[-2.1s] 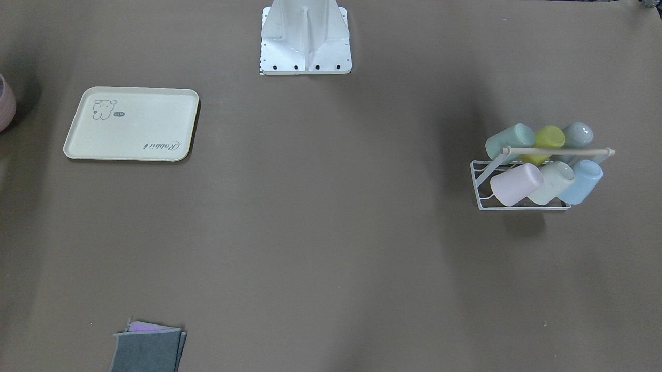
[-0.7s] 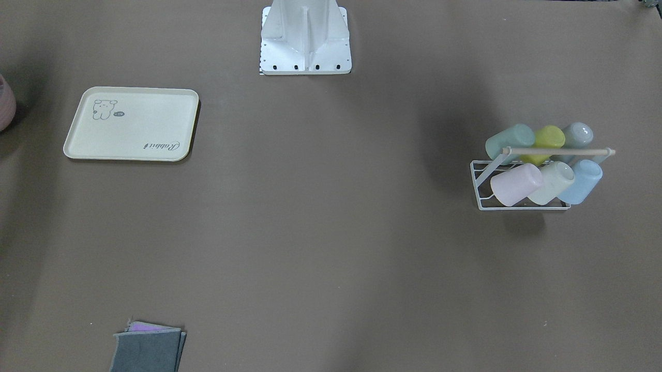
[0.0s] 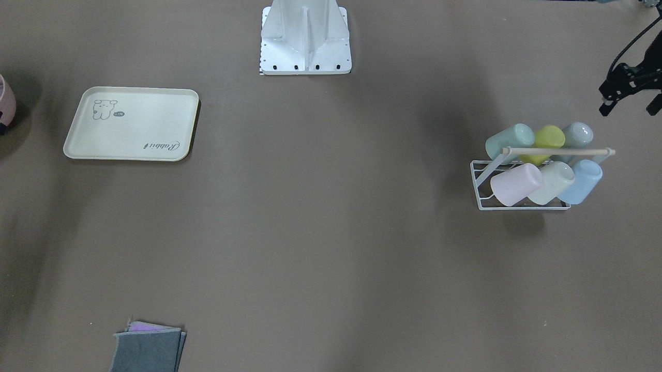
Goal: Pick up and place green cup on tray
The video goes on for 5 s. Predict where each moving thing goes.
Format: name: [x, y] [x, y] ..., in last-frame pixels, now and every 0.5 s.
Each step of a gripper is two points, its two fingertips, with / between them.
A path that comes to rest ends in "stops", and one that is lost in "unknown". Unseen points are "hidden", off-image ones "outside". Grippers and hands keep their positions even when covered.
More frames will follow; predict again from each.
robot's left gripper: [649, 113]/[605, 113] [602, 120]/[560, 122] [583, 118]/[539, 118] [555, 106]/[514, 103] [524, 101]/[486, 95] [505, 100]/[468, 92] [491, 98]/[457, 89] [493, 93]/[461, 86] [498, 96]/[473, 91] [511, 99]/[498, 97] [505, 100]/[508, 99]
robot's right gripper: [5, 133]/outside [23, 134]/outside [35, 150]/outside [55, 149]/[19, 147] [66, 130]/[30, 129] [75, 125]/[40, 123] [83, 125]/[52, 123] [86, 128]/[61, 126] [82, 129]/[64, 128] [80, 130]/[66, 129] [83, 134]/[69, 133]

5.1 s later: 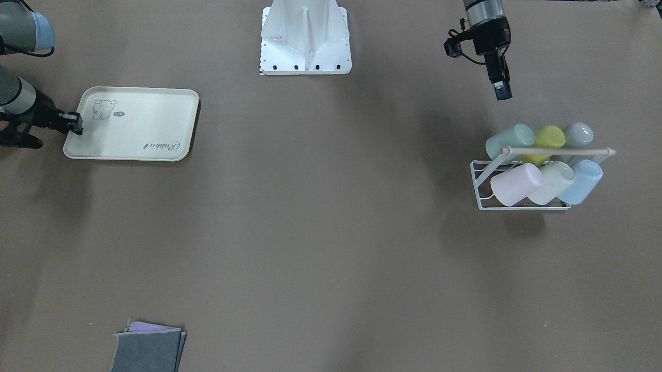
white rabbit tray: [132, 124] [133, 124] [133, 125] [133, 125] [135, 125] [137, 125] [145, 127] [156, 132] [179, 139] [224, 147] [269, 155]
robot's left gripper: [503, 100]/[508, 100] [494, 108]/[510, 105] [496, 115]/[515, 111] [492, 119]/[511, 115] [487, 120]/[508, 117] [488, 126]/[509, 123] [491, 134]/[511, 130] [491, 142]/[510, 137] [493, 146]/[512, 141] stops
robot's right gripper: [83, 135]/[69, 134] [81, 135]/[72, 134] [80, 135]/[72, 134] [78, 135]/[74, 135] [77, 135]/[75, 135] [80, 133]/[77, 133] [85, 131]/[82, 131] [93, 134]/[91, 134] [103, 139]/[101, 139] [146, 154]/[144, 154] [201, 168]/[199, 168]

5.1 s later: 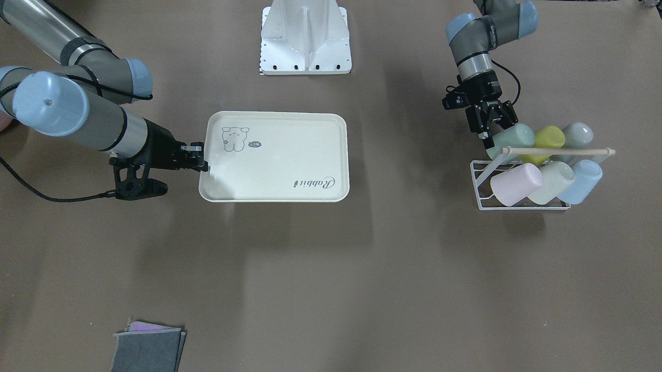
white rabbit tray: [275, 156] [309, 166] [333, 174] [335, 177] stops
green cup: [510, 142] [511, 142] [512, 141] [510, 140] [509, 139] [517, 133] [525, 127] [519, 121] [509, 115] [500, 110] [482, 116]
robot's left gripper: [491, 148]/[513, 143] [495, 152]/[516, 147] [495, 152]/[515, 148] [496, 154]/[511, 150] [494, 150]/[509, 148] [499, 145]/[514, 143] [508, 137]/[523, 136] [515, 127]/[530, 126] [513, 113]/[525, 115] [486, 111]/[487, 118] [473, 119]/[455, 125]
robot's right gripper: [207, 169]/[205, 170] [249, 182]/[247, 183] [273, 185]/[271, 185] [278, 184]/[275, 184] [278, 185]/[269, 186] [253, 195]/[221, 199] [178, 185]/[142, 191] [128, 181]/[91, 188] [39, 180]/outside outside outside

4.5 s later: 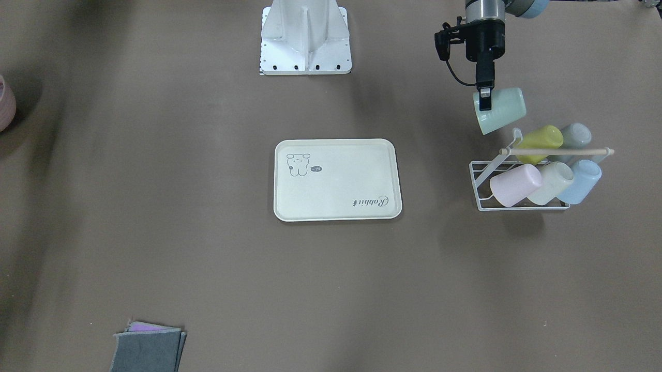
green cup: [500, 110] [482, 116] [426, 131] [374, 145] [367, 155] [359, 165] [353, 175] stops
robot's left gripper: [486, 111]/[486, 118] [472, 119]/[455, 125] [436, 131]/[409, 130] [374, 154]/[348, 149] [354, 164]/[328, 158] [360, 172]/[334, 167] [367, 178]/[338, 173] stops

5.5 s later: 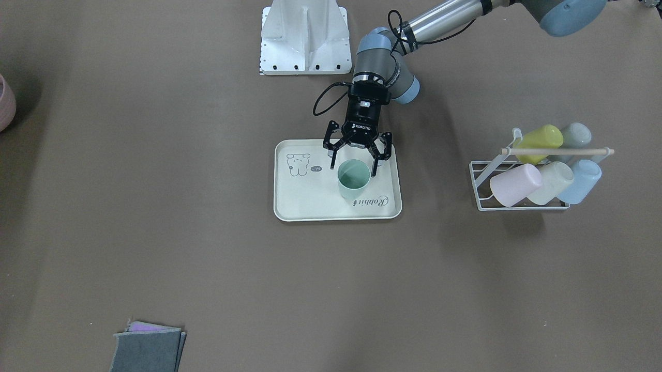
robot's left gripper: [372, 175]/[334, 168] [395, 159]/[353, 146] [463, 149]/[416, 131] [629, 183]/[569, 166] outside outside outside outside outside outside outside

